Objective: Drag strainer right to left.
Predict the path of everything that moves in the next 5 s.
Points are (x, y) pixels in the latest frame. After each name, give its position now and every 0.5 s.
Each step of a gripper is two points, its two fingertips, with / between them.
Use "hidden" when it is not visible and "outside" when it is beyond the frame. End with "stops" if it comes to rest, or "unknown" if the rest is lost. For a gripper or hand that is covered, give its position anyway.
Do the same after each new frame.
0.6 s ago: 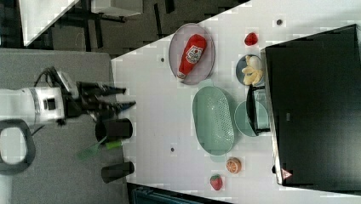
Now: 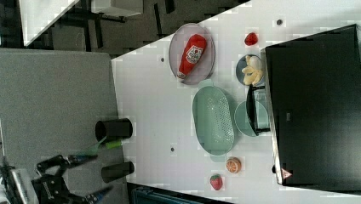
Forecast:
green oval strainer: (213, 120) (213, 120) (213, 120) (213, 120) (210, 120) (204, 121) (198, 122) (186, 123) (168, 125) (162, 125) (156, 124)
black robot gripper: (98, 157)/(113, 187) (142, 139)/(152, 166) (187, 120)/(192, 144) (206, 110)/(210, 133) (209, 107)/(212, 129) (202, 110)/(205, 131) (196, 112)/(198, 133) (183, 114)/(186, 135) (165, 115)/(170, 136) (162, 115)/(165, 135) (158, 115)/(159, 133)

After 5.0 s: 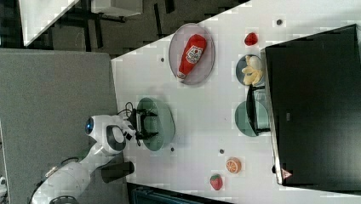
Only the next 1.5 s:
green oval strainer: (156, 124) (153, 125) (150, 127) (148, 128)
black robot gripper: (158, 115)/(159, 133) (148, 115)/(149, 133) (137, 115)/(139, 134) (127, 115)/(129, 134)

